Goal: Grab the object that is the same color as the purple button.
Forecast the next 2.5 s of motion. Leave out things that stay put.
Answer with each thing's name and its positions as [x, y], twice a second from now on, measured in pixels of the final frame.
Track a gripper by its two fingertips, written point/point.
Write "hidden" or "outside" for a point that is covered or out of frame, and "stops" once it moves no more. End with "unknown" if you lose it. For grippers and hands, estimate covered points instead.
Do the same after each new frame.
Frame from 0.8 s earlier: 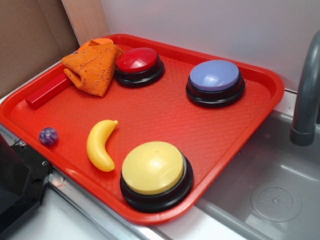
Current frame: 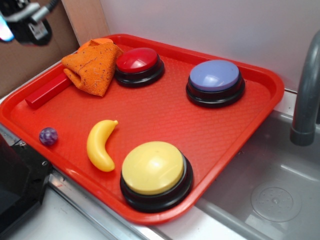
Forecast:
purple marbled ball: [49, 136] [49, 136] [49, 136] [48, 136] [47, 136] [50, 130]
robot's right gripper: [18, 42]/[45, 42] [49, 96]/[78, 96] [50, 115]/[75, 120] [48, 129]/[72, 139] [52, 132]/[68, 141] [58, 123]/[74, 127]

